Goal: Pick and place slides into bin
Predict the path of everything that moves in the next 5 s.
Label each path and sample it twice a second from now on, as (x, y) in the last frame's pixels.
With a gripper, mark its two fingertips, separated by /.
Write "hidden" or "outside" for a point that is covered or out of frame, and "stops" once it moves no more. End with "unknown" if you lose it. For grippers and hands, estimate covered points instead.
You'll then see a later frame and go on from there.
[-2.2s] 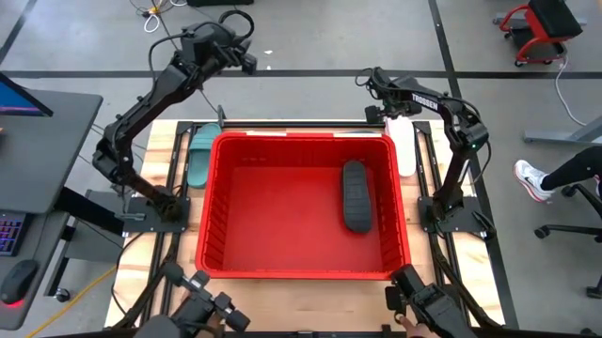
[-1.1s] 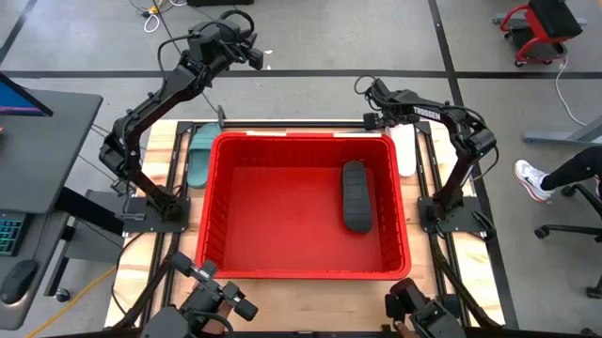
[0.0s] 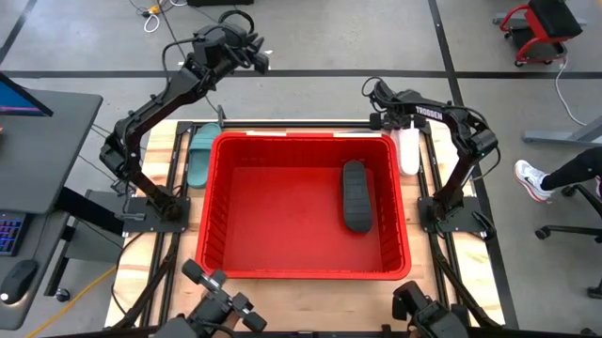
pink slide sandal: (406, 143) (399, 138) (392, 107) (365, 95) (318, 106) (311, 123) (311, 136) (317, 156) (324, 177) (300, 181) (313, 200)
robot's left gripper: (258, 34)/(264, 38) (261, 36)/(267, 40) (259, 30)/(265, 34) (263, 51)/(266, 57) (278, 112)/(273, 126) (306, 124)/(300, 142) (321, 145)/(314, 162) (318, 157)/(316, 161) (310, 192)/(311, 194) (294, 197)/(297, 196) (306, 215)/(310, 214)
robot's right gripper: (397, 127)/(403, 127) (395, 120)/(400, 121) (402, 92)/(407, 93) (365, 72)/(370, 72) (324, 86)/(326, 83) (321, 105)/(322, 100) (323, 118)/(322, 112) (328, 131)/(325, 116) (364, 122)/(371, 97) (367, 134)/(374, 108) (366, 139)/(373, 112)

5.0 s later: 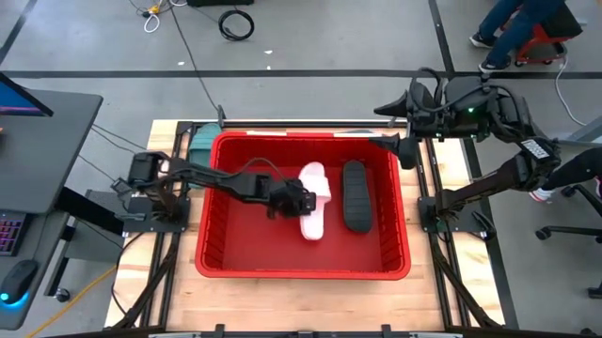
pink slide sandal: (313, 200) (313, 203) (313, 207) (306, 208) (305, 208) (305, 208) (305, 208) (305, 214) (306, 222) (306, 236) (306, 247)
red plastic bin: (303, 206) (303, 206) (303, 206) (303, 206) (303, 206) (303, 206) (303, 206) (305, 214) (307, 223) (308, 241) (306, 253)
black slide sandal: (357, 196) (357, 196) (357, 196) (357, 196) (357, 196) (357, 196) (357, 196) (356, 198) (356, 201) (359, 218) (359, 233)
robot's left gripper: (306, 215)/(310, 214) (308, 217)/(314, 215) (303, 219)/(315, 218) (287, 189)/(297, 188) (290, 95)/(298, 97) (270, 92)/(278, 94) (272, 118)/(279, 120) (273, 146)/(277, 149) (306, 138)/(311, 140) (321, 159)/(327, 164) (261, 143)/(273, 145)
robot's right gripper: (366, 139)/(373, 112) (370, 145)/(377, 118) (371, 146)/(378, 120) (370, 140)/(380, 116) (368, 108)/(384, 87) (344, 77)/(363, 65) (347, 64)/(364, 55) (355, 62)/(370, 51) (355, 63)/(371, 52) (357, 66)/(371, 56) (358, 70)/(371, 59)

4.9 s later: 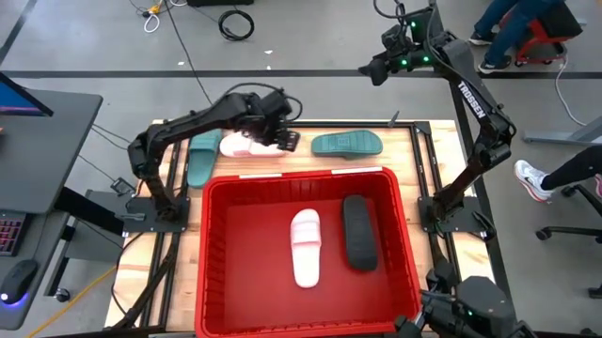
pink slide sandal: (306, 247) (306, 247) (304, 239) (303, 230) stops
red plastic bin: (306, 253) (306, 253) (302, 244) (298, 233) (295, 225) stops
black slide sandal: (359, 233) (359, 233) (358, 229) (356, 225) (355, 222) stops
robot's left gripper: (276, 142)/(287, 145) (257, 148)/(271, 150) (265, 188)/(278, 193) (292, 177)/(305, 179) (297, 152)/(308, 152) (251, 126)/(262, 126) (245, 133)/(255, 135) (252, 125)/(261, 128) (251, 136)/(262, 136) (245, 136)/(257, 137) (236, 133)/(247, 134)
robot's right gripper: (358, 69)/(372, 59) (356, 71)/(370, 60) (356, 72)/(370, 61) (355, 78)/(368, 67) (351, 82)/(364, 71) (351, 80)/(365, 69) (353, 77)/(368, 67) (353, 75)/(369, 66) (353, 75)/(370, 66) (350, 78)/(365, 69) (349, 78)/(365, 69)

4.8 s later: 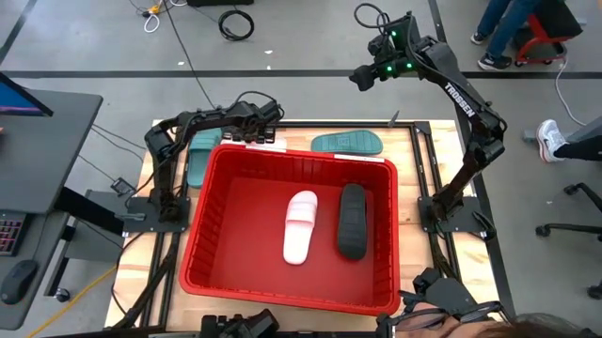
pink slide sandal: (254, 145) (252, 135) (267, 116) (283, 113) (283, 132) (277, 175) (288, 209) (287, 206) (298, 221) (293, 232) (292, 228)
robot's left gripper: (242, 137)/(254, 138) (235, 131)/(238, 131) (253, 113)/(254, 113) (285, 92)/(285, 92) (287, 123)/(287, 123) (283, 184)/(283, 185) (299, 203)/(299, 204) (301, 193)/(302, 195) (277, 170)/(277, 180) (250, 160)/(254, 174) (250, 168)/(254, 182)
robot's right gripper: (349, 78)/(365, 69) (350, 78)/(365, 69) (366, 76)/(379, 55) (344, 110)/(348, 79) (314, 136)/(320, 103) (297, 191)/(300, 158) (282, 213)/(285, 186) (283, 201)/(284, 196) (287, 201)/(289, 198) (283, 203)/(286, 203) (286, 199)/(289, 200)

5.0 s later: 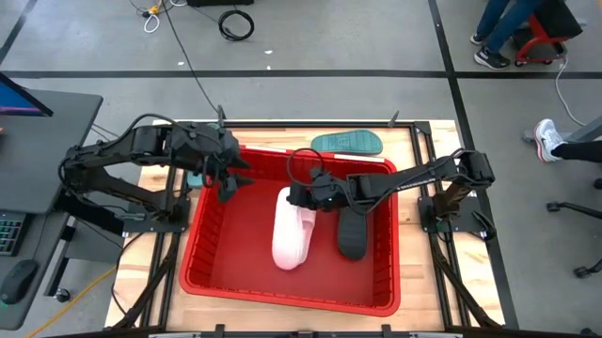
robot's left gripper: (250, 168)/(254, 182) (254, 171)/(258, 186) (257, 172)/(262, 187) (256, 170)/(262, 185) (256, 168)/(262, 184) (256, 167)/(261, 182) (258, 167)/(263, 181) (260, 166)/(265, 179) (275, 147)/(279, 160) (272, 103)/(277, 113) (262, 76)/(267, 85)
robot's right gripper: (286, 199)/(289, 200) (293, 195)/(295, 196) (296, 192)/(302, 192) (296, 197)/(310, 188) (302, 196)/(316, 180) (307, 228)/(307, 204) (303, 217)/(306, 194) (295, 183)/(304, 161) (321, 120)/(338, 111) (336, 138)/(352, 134) (361, 136)/(376, 140)

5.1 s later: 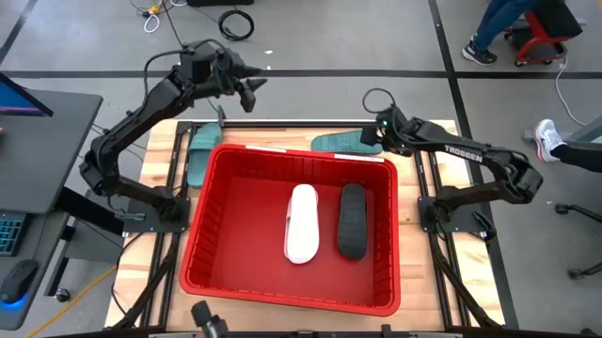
teal slide sandal: (347, 144) (347, 144) (347, 144) (347, 143) (347, 142) (347, 136) (349, 117) (352, 99) (317, 121) (257, 172) (242, 194)
robot's left gripper: (263, 73)/(268, 82) (263, 76)/(267, 84) (266, 80)/(270, 87) (266, 81)/(270, 88) (266, 81)/(270, 88) (267, 81)/(270, 87) (270, 79)/(273, 84) (271, 75)/(273, 80) (245, 79)/(246, 83) (223, 90)/(224, 93) (221, 99)/(221, 101)
robot's right gripper: (366, 139)/(381, 144) (371, 145)/(386, 155) (373, 146)/(384, 158) (366, 139)/(375, 150) (365, 139)/(370, 149) (367, 137)/(368, 139) (371, 122)/(372, 123) (376, 89)/(378, 88) (312, 122)/(313, 118) (257, 179)/(258, 175) (239, 204)/(239, 201)

